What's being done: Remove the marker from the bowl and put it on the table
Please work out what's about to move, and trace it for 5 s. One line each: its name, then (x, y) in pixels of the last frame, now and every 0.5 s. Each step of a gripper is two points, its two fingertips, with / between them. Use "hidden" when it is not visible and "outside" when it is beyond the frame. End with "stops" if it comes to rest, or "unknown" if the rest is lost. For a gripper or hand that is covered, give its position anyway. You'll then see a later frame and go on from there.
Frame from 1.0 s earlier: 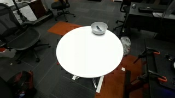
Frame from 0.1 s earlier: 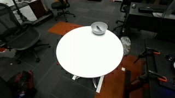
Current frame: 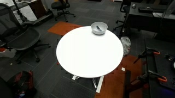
gripper: outside outside outside/(118, 0) (112, 9)/(105, 11) (109, 15)/(102, 17) (107, 20)/(101, 23) (106, 23)/(99, 25) (104, 25)/(97, 27) (104, 25)/(97, 28) (103, 26)/(96, 28) (102, 27)/(96, 29)

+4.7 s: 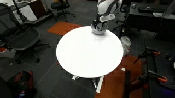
green marker: (99, 29) (99, 28) (99, 28) (98, 27) (95, 23) (91, 24) (87, 27) (85, 31) (85, 34) (84, 37) (84, 38)
gripper: (102, 26)/(96, 29) (101, 28)/(97, 30) (99, 29)/(98, 29) (98, 26)/(96, 26) (95, 20)/(94, 21) (90, 23)/(88, 23) (86, 25)/(84, 26) (85, 30)/(83, 30) (85, 33)/(83, 33) (85, 34)/(83, 34) (86, 32)/(81, 35)

